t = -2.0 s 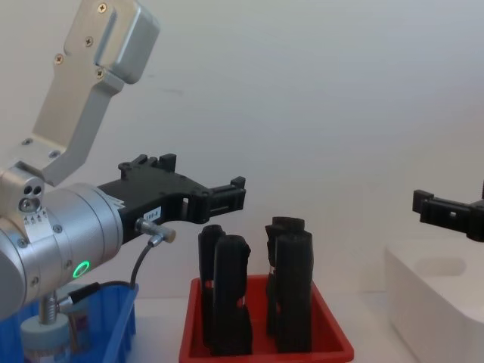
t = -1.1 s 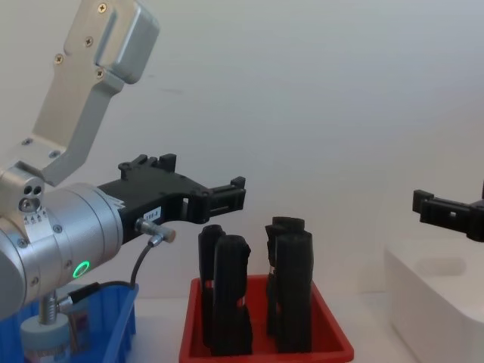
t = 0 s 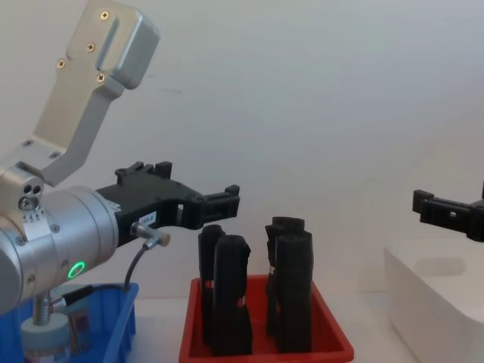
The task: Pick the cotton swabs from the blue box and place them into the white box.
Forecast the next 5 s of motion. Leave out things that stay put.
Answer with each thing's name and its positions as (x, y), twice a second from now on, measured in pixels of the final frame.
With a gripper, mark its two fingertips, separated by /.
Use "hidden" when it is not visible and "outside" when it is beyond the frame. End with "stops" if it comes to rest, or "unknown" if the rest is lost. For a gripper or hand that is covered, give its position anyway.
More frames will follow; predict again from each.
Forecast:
cotton swab jar with blue lid: (46, 352) (46, 352) (46, 352) (46, 352) (46, 352) (46, 352) (45, 352) (42, 350) (49, 330) (73, 284) (119, 234)
left gripper: (234, 198)/(165, 172) (195, 226)/(130, 201) (144, 247)/(79, 228) (114, 269)/(52, 255) (93, 288)/(32, 278) (82, 303)/(24, 295) (73, 316)/(18, 310) (69, 321)/(27, 316) (76, 304)/(40, 299) (98, 255)/(61, 249) (147, 206)/(111, 197)

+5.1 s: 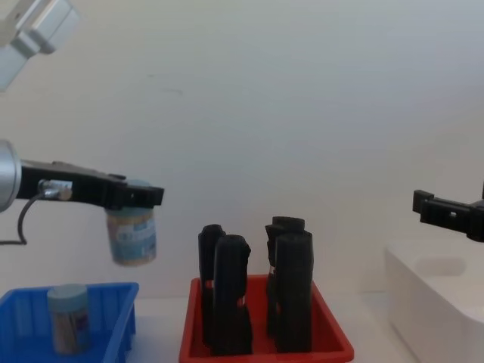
cotton swab jar with blue lid: (130, 223) (185, 201) (222, 206) (235, 209) (239, 211) stops
left gripper: (158, 197)/(123, 186) (214, 175)/(180, 162) (253, 178)/(221, 164) (267, 180)/(235, 167) (271, 181)/(239, 169) stops
right gripper: (419, 201)/(482, 190) (419, 201)/(482, 190) (419, 201)/(482, 190) (419, 201)/(482, 190) (401, 216)/(467, 200) (350, 248)/(408, 225) (288, 268)/(343, 239) (262, 260)/(314, 231) (248, 249)/(297, 221) (238, 243)/(284, 217) (231, 240)/(272, 218)

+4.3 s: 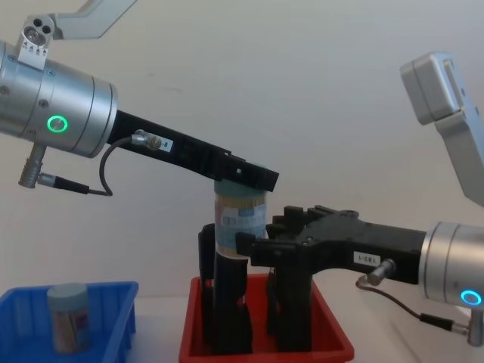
cotton swab jar with blue lid: (240, 212) (239, 212) (238, 212) (236, 211) (240, 207) (268, 203) (327, 197) (399, 188) (467, 192) hidden hidden
right gripper: (241, 244)/(290, 216) (234, 241)/(277, 218) (227, 238)/(264, 219) (223, 234)/(257, 218) (226, 231)/(261, 214) (253, 227)/(289, 211) (311, 219)/(349, 206) (379, 209)/(421, 199) (446, 211)/(482, 203) outside outside

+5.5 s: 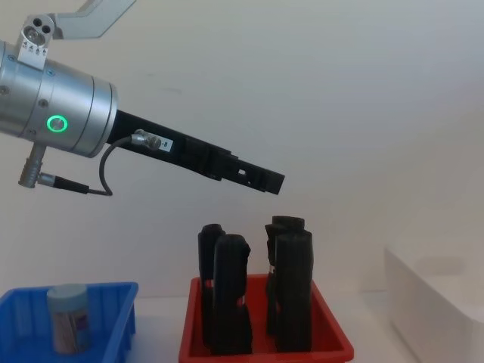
left gripper: (279, 185)/(233, 166) (279, 185)/(233, 166) (278, 187)/(232, 167) (275, 193)/(226, 169) (269, 197)/(215, 169) (261, 197)/(200, 166) (246, 192)/(178, 164) (239, 191)/(169, 164) stops
right gripper: outside outside outside (453, 211)/(482, 200) (420, 202)/(482, 191) (419, 201)/(482, 190) (419, 201)/(482, 190) (419, 201)/(482, 190) (404, 211)/(468, 198) (389, 220)/(451, 206) (371, 231)/(431, 216)

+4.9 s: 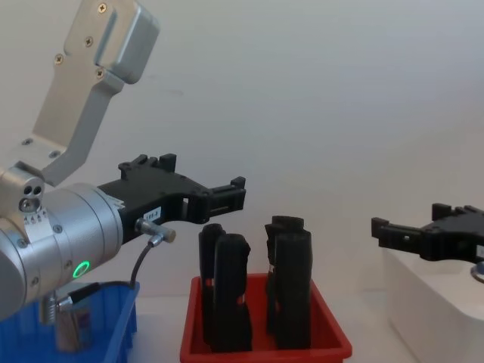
black garbage bag roll: (293, 291) (293, 291) (293, 291) (293, 291) (293, 291) (293, 291) (293, 291) (296, 287) (311, 246) (327, 204) (373, 186)
right gripper: (377, 228)/(438, 213) (348, 244)/(402, 228) (320, 256)/(368, 240) (305, 260)/(351, 244) (290, 264)/(334, 247) (278, 263)/(318, 247) (275, 261)/(301, 247) (274, 256)/(298, 244) (292, 212)/(317, 202) (311, 168)/(337, 160) (358, 147)/(387, 142)

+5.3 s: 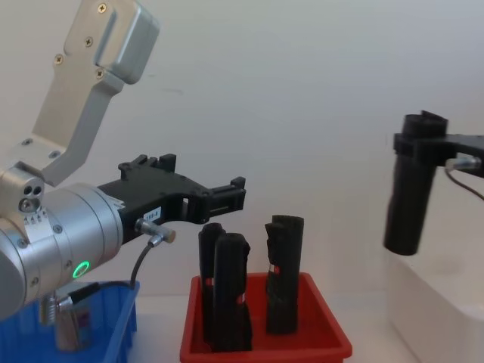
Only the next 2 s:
black garbage bag roll: (414, 184) (476, 209) (482, 243) (480, 286) (479, 290)
right gripper: (398, 144)/(430, 141) (462, 166)/(482, 163) (476, 197)/(482, 192) (463, 207)/(482, 198) (459, 205)/(482, 196)

